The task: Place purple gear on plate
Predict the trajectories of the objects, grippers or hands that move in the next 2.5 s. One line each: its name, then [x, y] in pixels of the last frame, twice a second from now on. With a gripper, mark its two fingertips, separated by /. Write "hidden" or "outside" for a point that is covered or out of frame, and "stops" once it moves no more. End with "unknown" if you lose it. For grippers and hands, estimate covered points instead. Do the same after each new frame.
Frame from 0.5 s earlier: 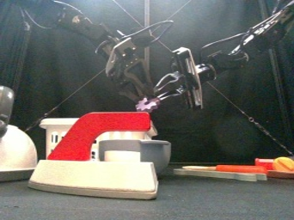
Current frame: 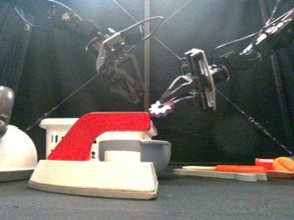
purple gear: [161, 108] [194, 130] [227, 152] [229, 156] [230, 159] [231, 161]
robot's left gripper: [142, 96]/[148, 88] [124, 96]/[128, 83] [121, 94]/[124, 78] stops
robot's right gripper: [164, 95]/[166, 102] [204, 105]/[207, 111] [223, 139]/[228, 143] [223, 147]/[231, 153] [220, 145]/[234, 155] [213, 142]/[227, 152]

